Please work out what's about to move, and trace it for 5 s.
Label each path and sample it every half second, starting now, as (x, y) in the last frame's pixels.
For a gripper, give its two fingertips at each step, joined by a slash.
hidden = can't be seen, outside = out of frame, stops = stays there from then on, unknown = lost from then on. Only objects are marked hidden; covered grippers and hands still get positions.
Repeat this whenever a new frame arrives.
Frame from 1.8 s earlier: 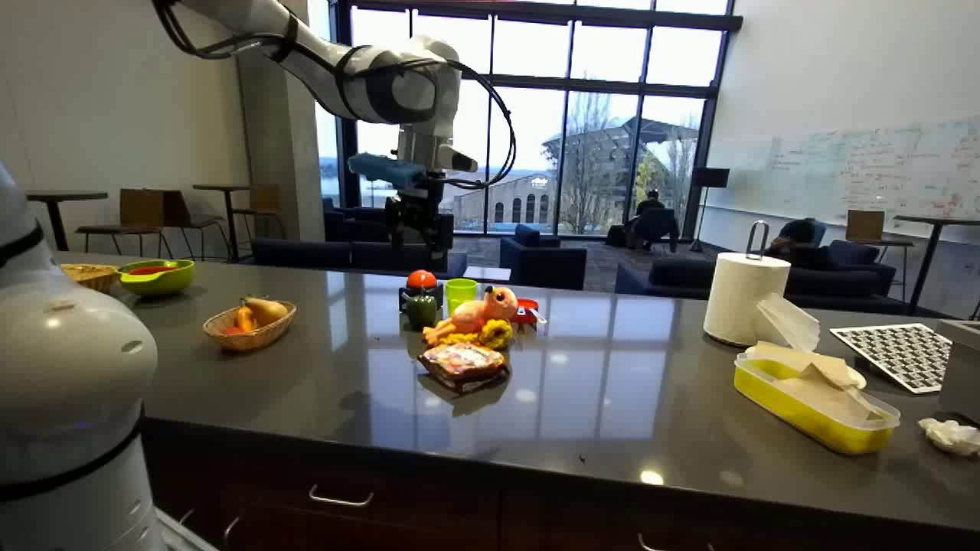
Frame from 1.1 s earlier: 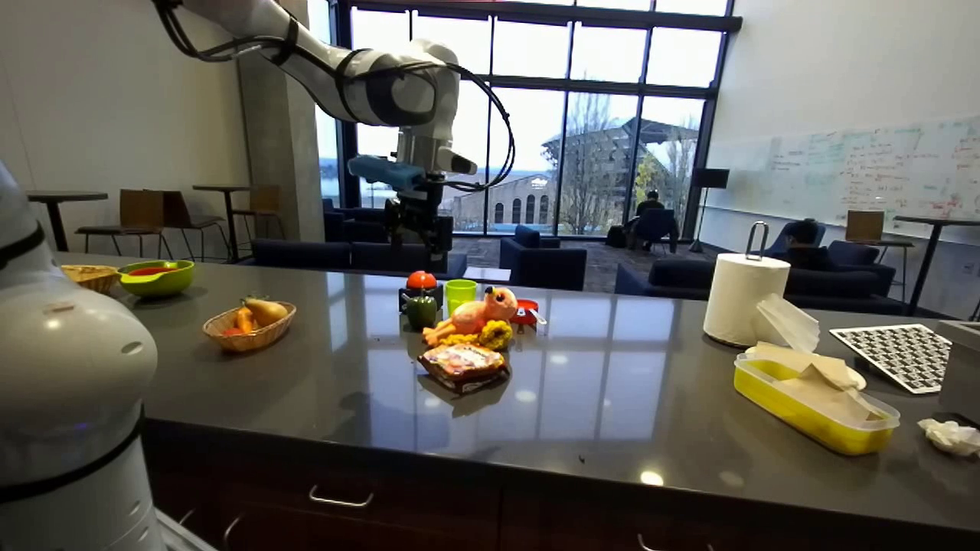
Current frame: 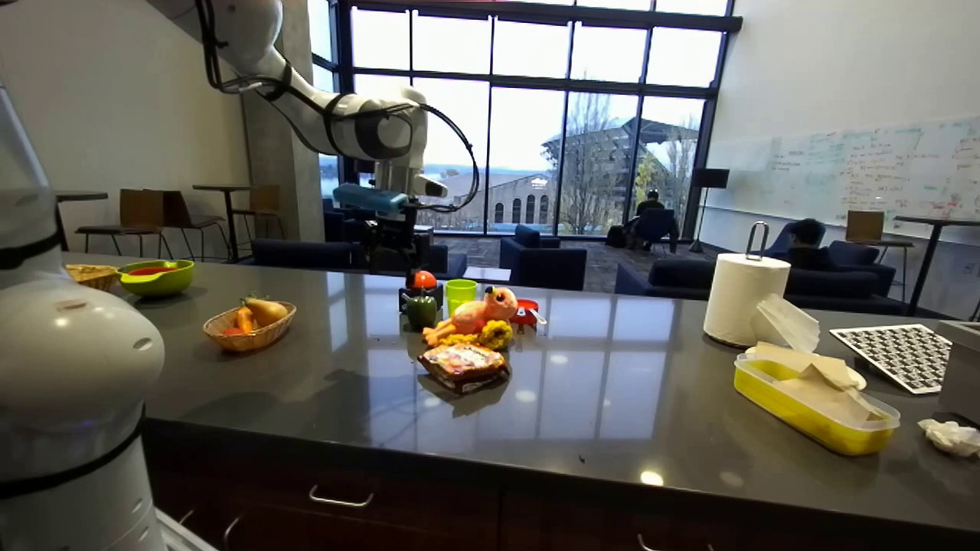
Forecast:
black two-finger gripper: (371, 274)/(410, 286) (359, 280)/(398, 290) (343, 284)/(381, 294) (333, 287)/(372, 296) (331, 288)/(371, 297) (325, 288)/(365, 297) (309, 291)/(350, 299) (293, 293)/(334, 301) (279, 293)/(320, 301) (269, 291)/(307, 300) (255, 294)/(291, 304)

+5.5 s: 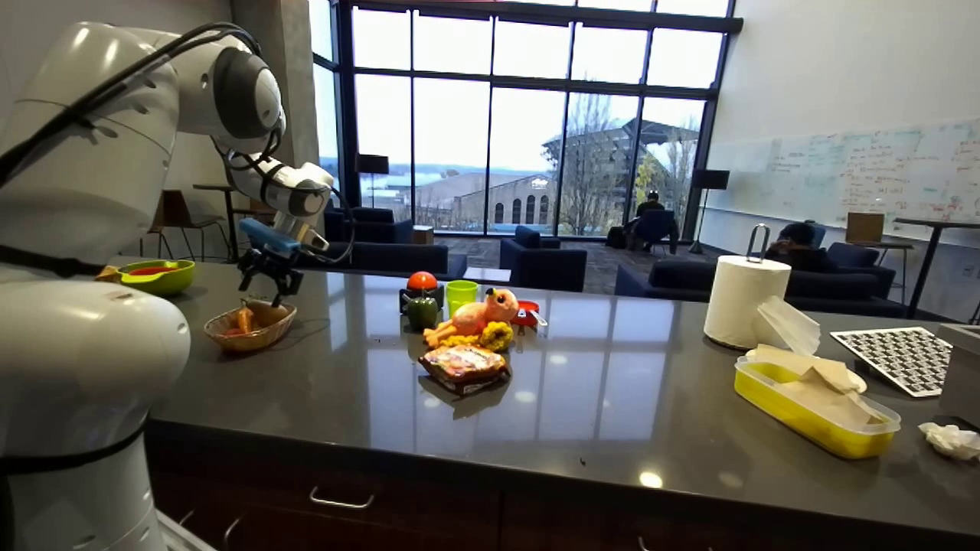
black two-finger gripper: (240, 297)/(274, 308) (239, 302)/(271, 312) (244, 308)/(264, 315) (247, 307)/(259, 312) (251, 301)/(263, 305) (269, 288)/(279, 292) (290, 274)/(298, 277) (274, 272)/(294, 281) (253, 271)/(286, 288) (250, 279)/(281, 296) (253, 289)/(273, 298)

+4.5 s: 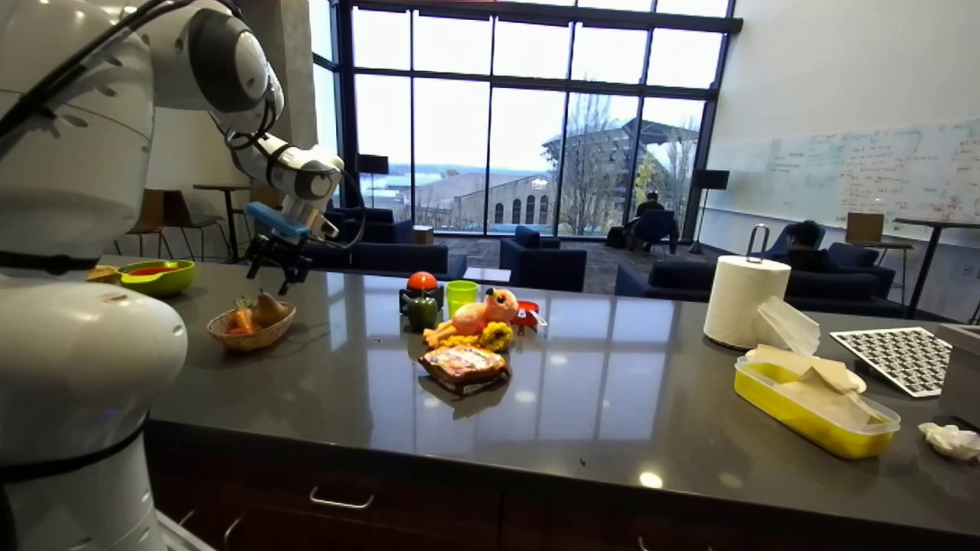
yellow-brown pear: (268, 311) (268, 311) (268, 311) (268, 311) (272, 302) (285, 294) (314, 288) (339, 287) (356, 296) (373, 304) (383, 310)
black two-finger gripper: (250, 279)/(282, 295) (252, 289)/(273, 298) (257, 294)/(265, 297) (254, 294)/(262, 297) (259, 286)/(266, 289) (272, 279)/(279, 281) (301, 274)/(308, 276) (326, 274)/(333, 275) (343, 283)/(351, 284) (360, 292)/(368, 292) (364, 296)/(379, 297)

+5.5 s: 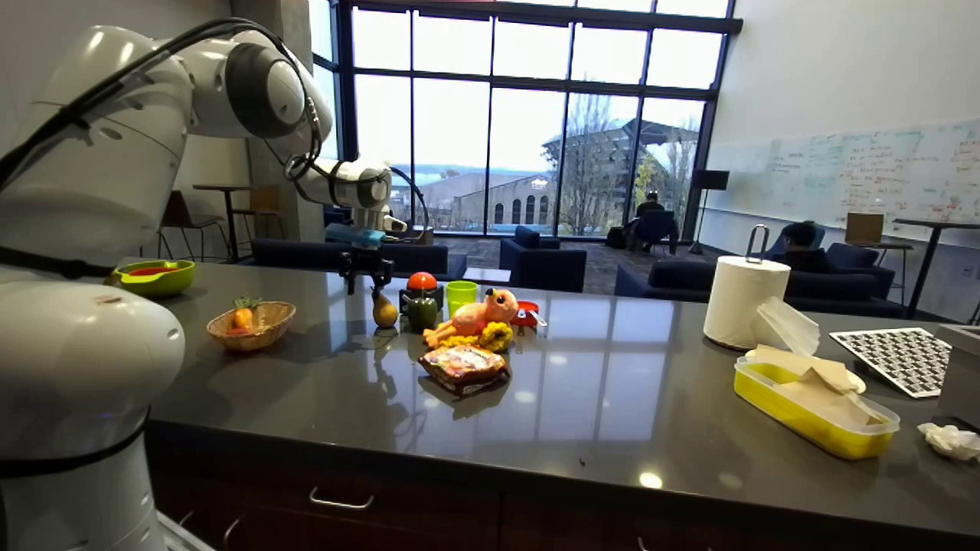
black two-finger gripper: (349, 294)/(380, 298) (325, 291)/(357, 297) (300, 288)/(334, 295) (275, 289)/(312, 297) (265, 292)/(305, 298) (250, 293)/(292, 301) (236, 294)/(279, 303) (222, 296)/(266, 305) (222, 303)/(265, 312) (224, 311)/(259, 318) (231, 314)/(256, 319)

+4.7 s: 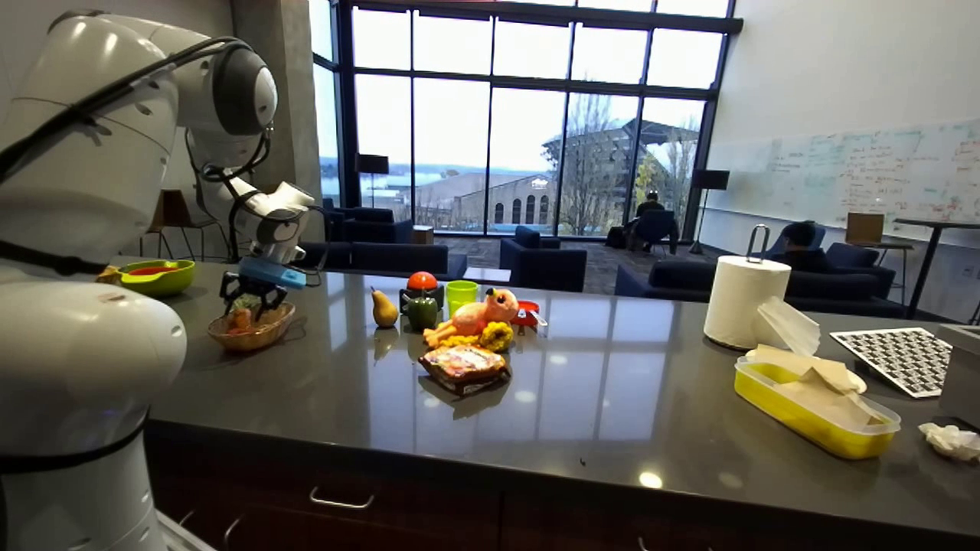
orange toy carrot: (242, 318) (247, 316) (253, 306) (265, 290) (295, 292) (330, 298) (352, 303) (365, 310) (376, 317) (385, 319) (394, 321)
black two-finger gripper: (225, 315)/(256, 321) (236, 311)/(256, 316) (242, 294)/(262, 298) (252, 282)/(271, 285) (278, 285)/(296, 285) (310, 293)/(328, 290) (328, 298)/(345, 294) (338, 308)/(354, 302) (349, 317)/(364, 310) (359, 320)/(373, 312) (369, 323)/(383, 315)

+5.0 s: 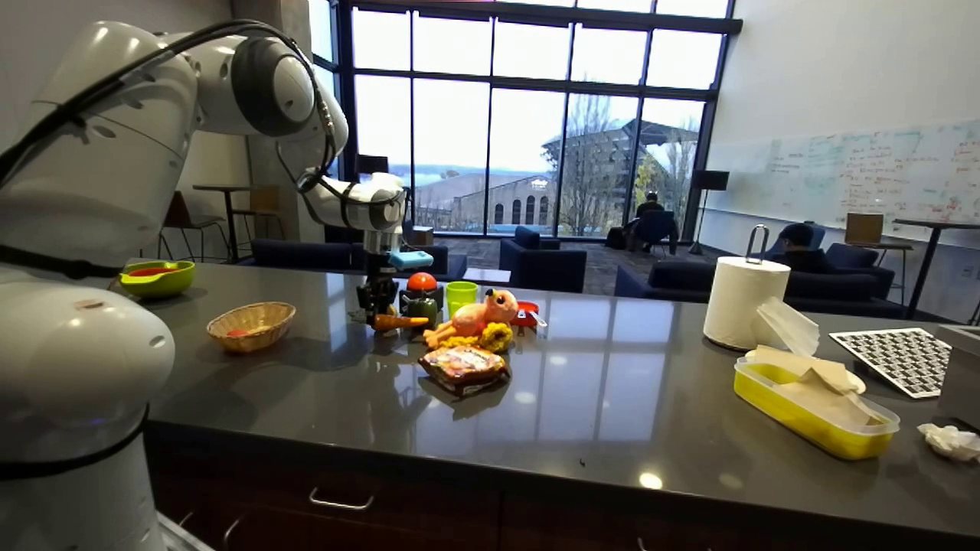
black two-finger gripper: (369, 323)/(383, 315) (365, 324)/(389, 314) (346, 311)/(378, 306) (315, 301)/(353, 300) (292, 298)/(331, 300) (275, 301)/(314, 305) (259, 304)/(296, 310) (249, 309)/(283, 318) (242, 315)/(277, 325) (230, 319)/(267, 329) (222, 320)/(259, 330)

